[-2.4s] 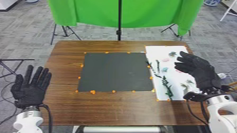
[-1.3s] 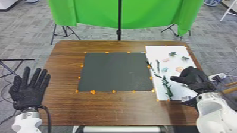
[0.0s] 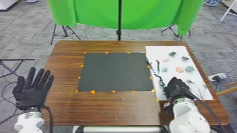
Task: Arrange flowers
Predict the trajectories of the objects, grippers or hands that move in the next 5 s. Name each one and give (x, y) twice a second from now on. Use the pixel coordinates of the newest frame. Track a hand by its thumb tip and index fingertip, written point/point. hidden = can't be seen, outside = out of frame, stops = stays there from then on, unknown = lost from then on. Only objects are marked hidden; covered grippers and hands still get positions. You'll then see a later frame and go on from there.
leafy green sprig: (166, 88) (139, 83) (112, 81) (98, 80) (95, 79) (94, 80) stops
thin branched sprig with green buds: (194, 89) (194, 89) (194, 89) (194, 89) (194, 89) (194, 89) (194, 89) hidden (194, 89) (194, 89) (192, 83)
left hand: (21, 77)/(33, 68) (28, 78)/(40, 69) (36, 76)/(48, 67) (39, 72)/(51, 65) (38, 71)/(50, 64) (34, 74)/(47, 66) (31, 78)/(44, 69) (27, 79)/(40, 71) (27, 79)/(40, 70) (29, 78)/(40, 69) (31, 80)/(41, 71)
right hand: (165, 90)/(168, 85) (138, 83)/(141, 79) (112, 79)/(114, 75) (99, 79)/(102, 74) (99, 78)/(101, 73) (101, 76)/(104, 71) (110, 65)/(118, 60) (177, 61)/(189, 55) (198, 79)/(210, 74) (198, 91)/(205, 88) (194, 85)/(200, 82)

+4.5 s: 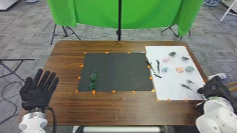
thin branched sprig with green buds: (194, 89) (192, 83) (183, 76) (139, 73) (117, 81) (115, 82) (114, 82) stops
left hand: (29, 78)/(40, 69) (31, 80)/(41, 71) (32, 81)/(41, 73) (38, 79)/(48, 71) (48, 74)/(58, 67) (47, 75)/(58, 69) (45, 76)/(55, 70) (42, 78)/(52, 71) (41, 77)/(52, 70) (38, 79)/(49, 72) (38, 80)/(49, 72)
right hand: (198, 91)/(205, 88) (194, 85)/(200, 82) (184, 78)/(190, 75) (140, 73)/(144, 69) (118, 80)/(122, 75) (115, 80)/(120, 75) (117, 84)/(121, 77) (119, 87)/(123, 78) (114, 90)/(119, 80) (122, 80)/(131, 72) (142, 65)/(153, 57)

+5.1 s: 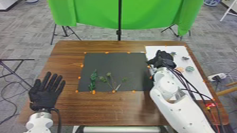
dark forked stem: (154, 69) (154, 69) (154, 71) (149, 76) (137, 80) (132, 82) stops
right hand: (147, 62)/(157, 54) (153, 65)/(159, 59) (153, 66)/(157, 60) (149, 67)/(153, 62) (141, 68)/(146, 64) (133, 76)/(138, 72) (131, 76)/(137, 73) (130, 76)/(137, 71) (149, 65)/(154, 60) (160, 73)/(162, 65) (164, 73)/(165, 66)

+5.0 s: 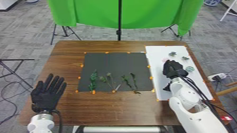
left hand: (40, 81)/(51, 74) (37, 81)/(48, 74) (40, 80)/(50, 73) (42, 77)/(52, 69) (40, 77)/(51, 70) (36, 78)/(48, 71) (30, 80)/(42, 73) (29, 80)/(41, 72) (30, 79)/(41, 72) (29, 80)/(41, 73) (29, 82)/(40, 75)
right hand: (164, 73)/(165, 66) (156, 71)/(156, 64) (104, 70)/(103, 63) (83, 76)/(81, 69) (81, 80)/(79, 72) (79, 85)/(75, 75) (74, 93)/(66, 83) (74, 98)/(66, 89) (78, 96)/(72, 87) (81, 92)/(77, 81) (83, 89)/(80, 76)

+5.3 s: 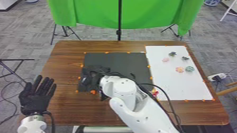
left hand: (29, 83)/(40, 76) (30, 83)/(41, 76) (31, 83)/(42, 75) (31, 83)/(43, 75) (32, 83)/(43, 76) (31, 84)/(41, 77) (31, 86)/(41, 78) (35, 84)/(45, 78) (36, 81)/(46, 74) (39, 78)/(50, 71) (43, 75)/(54, 68)
right hand: (83, 88)/(82, 74) (87, 92)/(86, 79) (89, 96)/(87, 84) (87, 99)/(85, 86) (92, 79)/(95, 68) (138, 70)/(140, 60) (181, 68)/(182, 59) (176, 74)/(178, 67) (168, 73)/(169, 65) (138, 72)/(137, 64) (107, 70)/(104, 63)

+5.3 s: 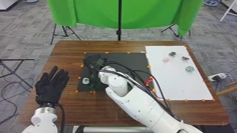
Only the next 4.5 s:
teal flower: (190, 69) (190, 69) (190, 69) (190, 69) hidden hidden hidden (114, 64) hidden hidden
left hand: (46, 73)/(56, 66) (44, 75)/(54, 68) (43, 77)/(53, 69) (40, 79)/(50, 72) (38, 81)/(48, 74) (38, 83)/(48, 76) (39, 83)/(49, 76) (39, 83)/(50, 76) (41, 83)/(51, 76) (41, 81)/(52, 75)
right hand: (88, 69)/(84, 62) (91, 71)/(86, 64) (91, 73)/(85, 65) (117, 59)/(114, 49) (173, 58)/(180, 49) (178, 73)/(180, 66) (148, 69)/(148, 61) (118, 65)/(115, 57) (106, 71)/(103, 63) (102, 75)/(99, 66)

